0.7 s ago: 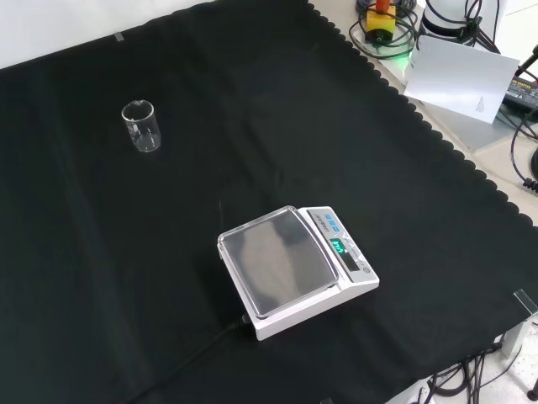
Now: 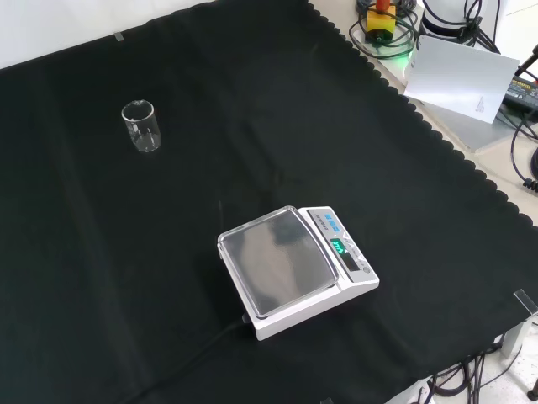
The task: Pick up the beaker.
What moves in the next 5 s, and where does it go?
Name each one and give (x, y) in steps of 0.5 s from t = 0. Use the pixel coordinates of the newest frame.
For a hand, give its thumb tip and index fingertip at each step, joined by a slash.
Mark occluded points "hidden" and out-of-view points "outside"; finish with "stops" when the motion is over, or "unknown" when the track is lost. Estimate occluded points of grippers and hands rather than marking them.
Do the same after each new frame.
white robot hand: outside outside (228, 17)/(156, 0) (189, 37)/(113, 5) (170, 64)/(99, 34) (159, 90)/(95, 65) (157, 108)/(94, 85) (151, 122)/(89, 102) (149, 131)/(90, 111) (149, 133)/(97, 114) (150, 135)/(106, 115)

